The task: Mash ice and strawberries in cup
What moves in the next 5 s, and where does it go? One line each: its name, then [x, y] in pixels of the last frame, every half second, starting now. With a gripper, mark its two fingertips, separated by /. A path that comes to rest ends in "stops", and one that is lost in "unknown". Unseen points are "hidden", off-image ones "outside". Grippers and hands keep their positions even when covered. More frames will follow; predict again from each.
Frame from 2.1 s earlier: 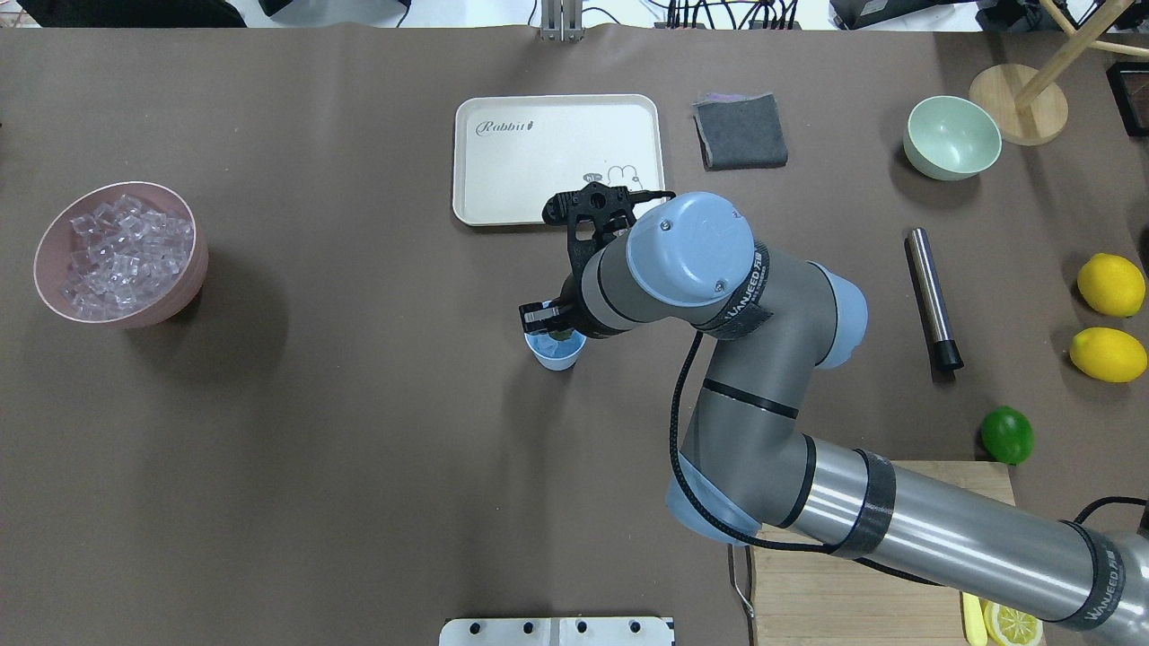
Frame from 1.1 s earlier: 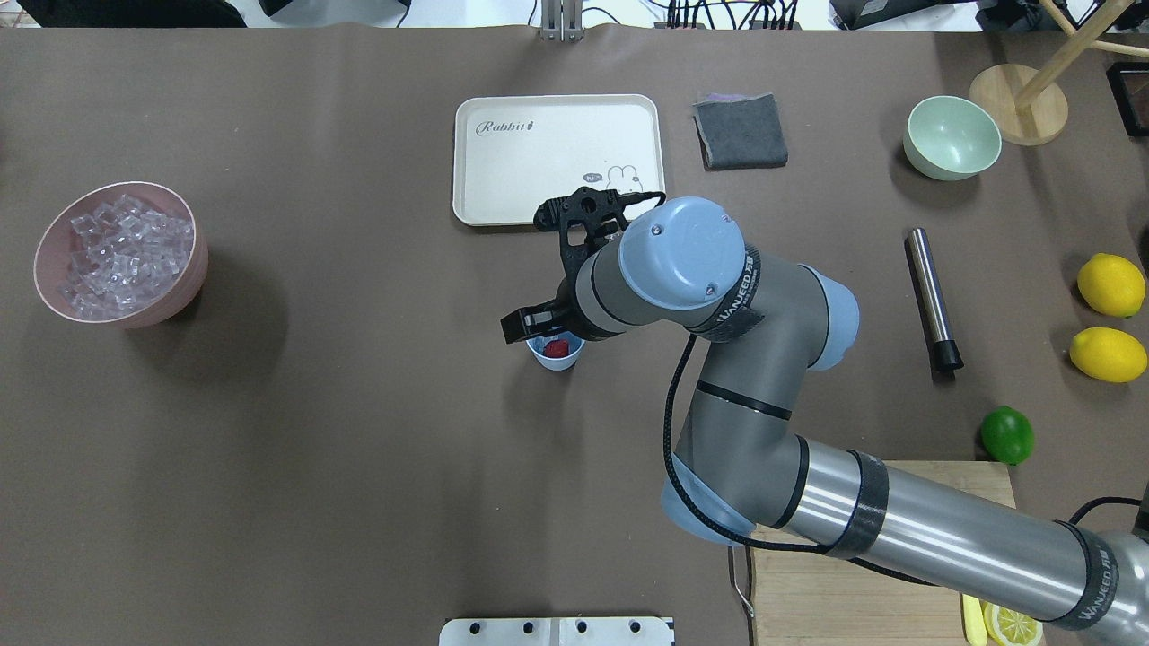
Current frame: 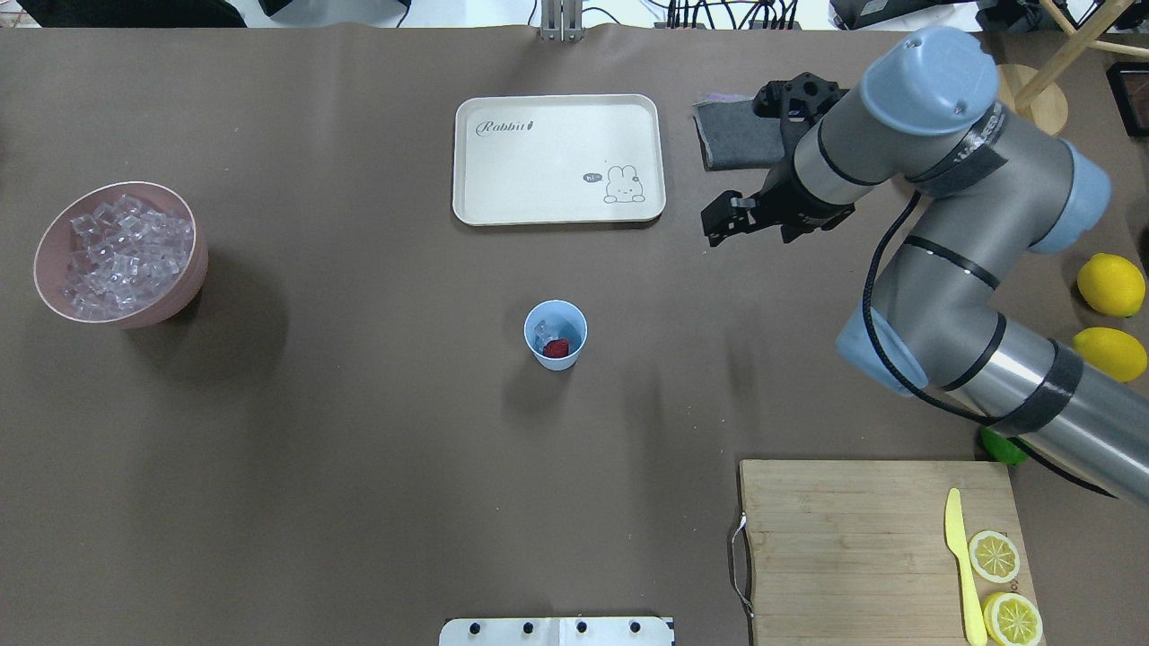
robot's right gripper: [710, 242]/[777, 238] [827, 211]/[898, 209] [904, 218]/[976, 214] [914, 221]/[982, 221] [916, 227]/[981, 228] [897, 242]/[960, 241] [892, 254]/[956, 252] [902, 264]/[963, 262] [903, 265]/[960, 263] [905, 265]/[954, 264] [905, 264]/[944, 264]

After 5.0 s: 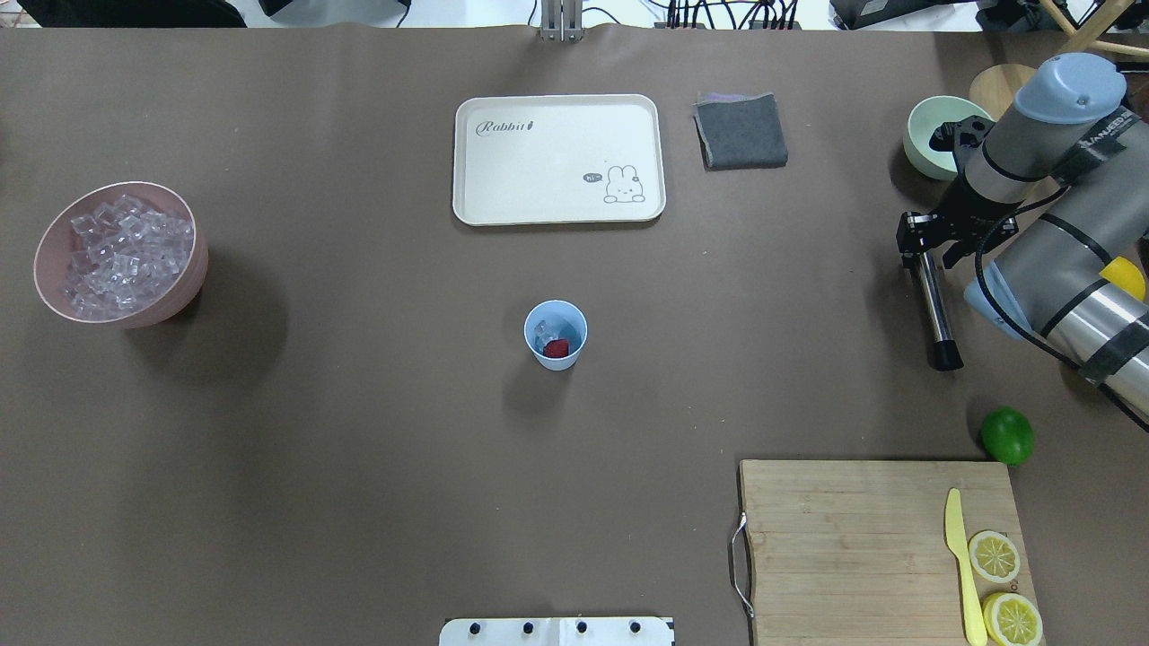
steel muddler with black tip: [934, 298] [930, 295] [934, 256] [940, 187] [917, 114] [853, 61] [733, 73] [669, 94] [622, 121] [608, 169] [592, 202]
robot's right gripper: [905, 264]/[944, 264] [911, 264]/[930, 264] [908, 239]/[927, 239] [925, 153]/[944, 154] [906, 65]/[927, 67] outside outside [645, 48]/[669, 48] [618, 75]/[644, 75] [601, 132]/[628, 131] [584, 166]/[611, 164]

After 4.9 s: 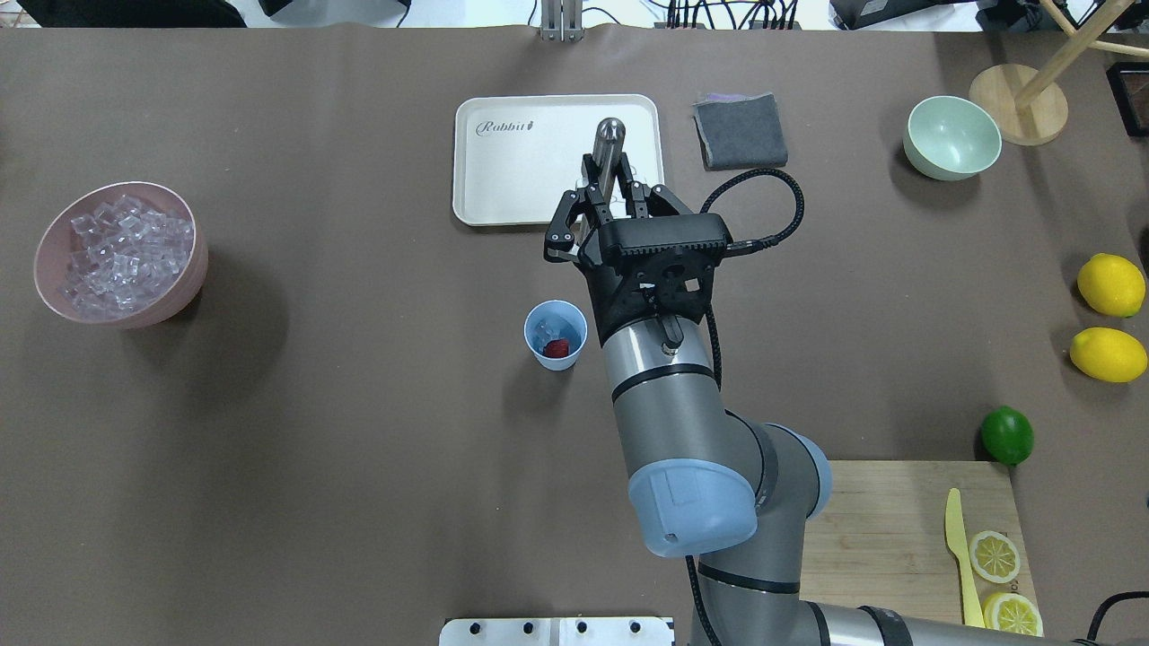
steel muddler with black tip: [598, 197] [572, 218] [556, 232] [552, 257] [553, 282] [553, 292] [554, 289] [555, 276] [558, 254] [558, 263] [557, 276]
robot's right gripper: [588, 161]/[615, 159] [554, 180]/[581, 177] [540, 193]/[566, 190] [533, 221]/[558, 217] [537, 251]/[561, 247] [535, 263]/[560, 259] [536, 264]/[560, 260] [539, 243]/[564, 239] [543, 219]/[569, 214] [546, 226]/[571, 221] [544, 241]/[568, 236]

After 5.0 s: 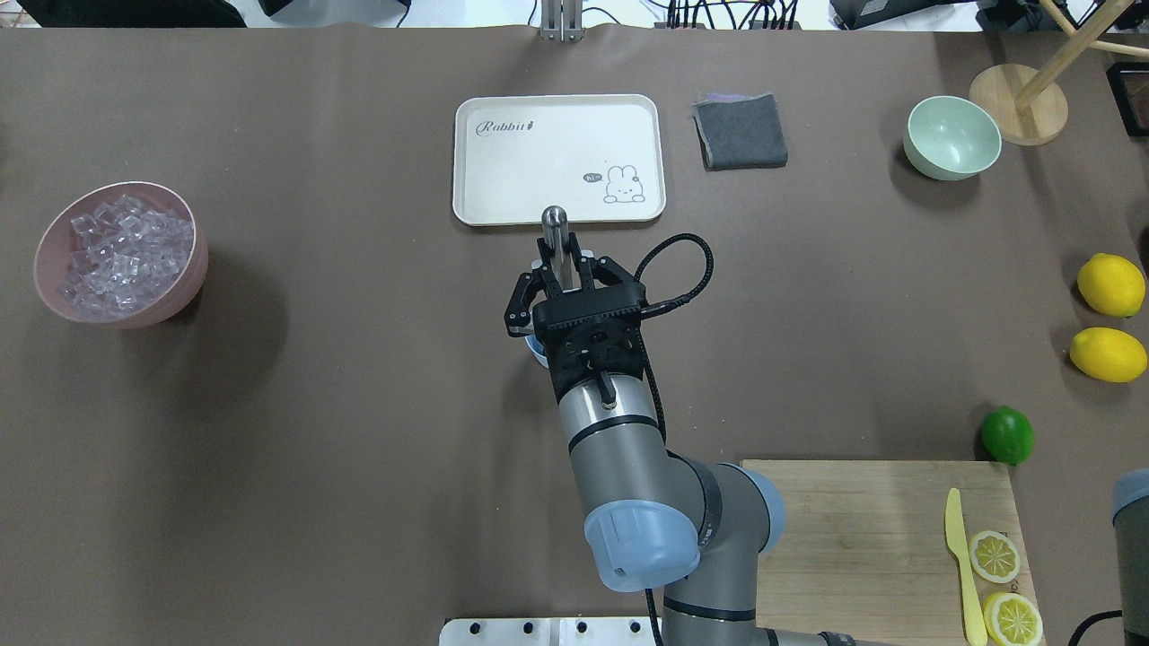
steel muddler with black tip: [557, 276] [557, 287] [549, 279] [593, 224] [669, 179] [785, 179] [864, 200] [896, 237] [903, 282] [922, 294] [921, 294]
robot's right gripper: [544, 242]/[568, 237] [544, 257]/[568, 253] [528, 249]/[553, 243] [551, 196]/[576, 189] [657, 132]/[679, 127] [776, 136]/[795, 134] [864, 158]/[882, 160] [882, 199]/[900, 201] [881, 250]/[900, 248] [896, 257]/[915, 255] [898, 258]/[917, 256]

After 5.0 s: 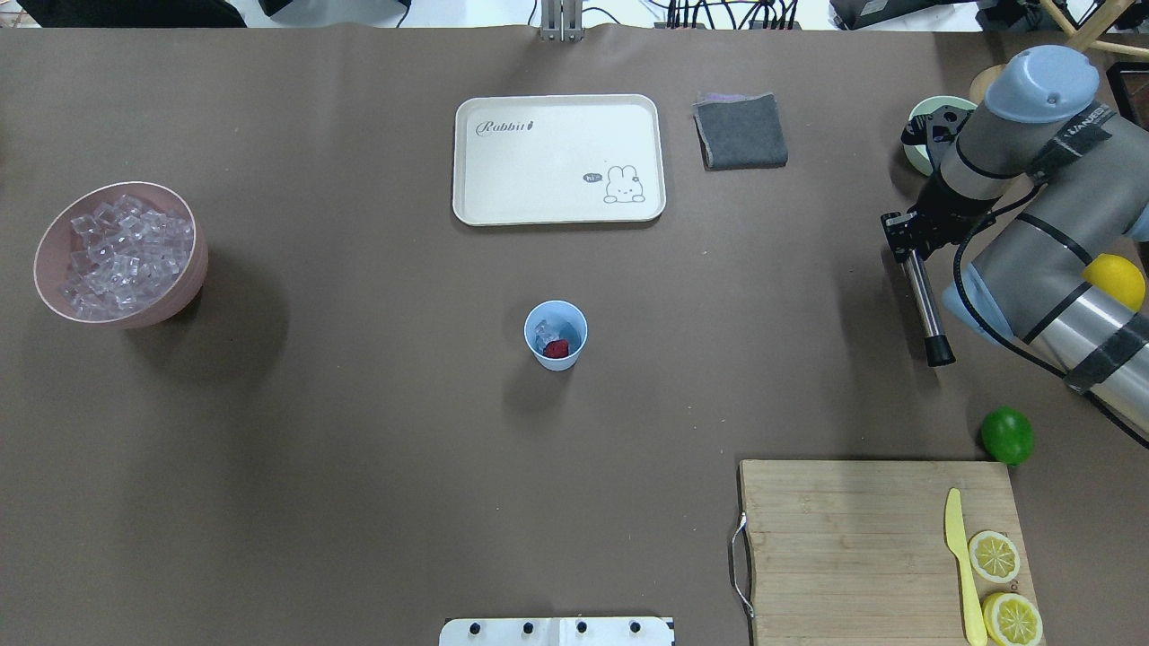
robot's right gripper: [898, 258]/[917, 256] [884, 256]/[931, 251] [916, 194]/[981, 193] [1011, 131]/[1083, 132] [1104, 170]/outside [1147, 204]/outside outside outside outside outside outside

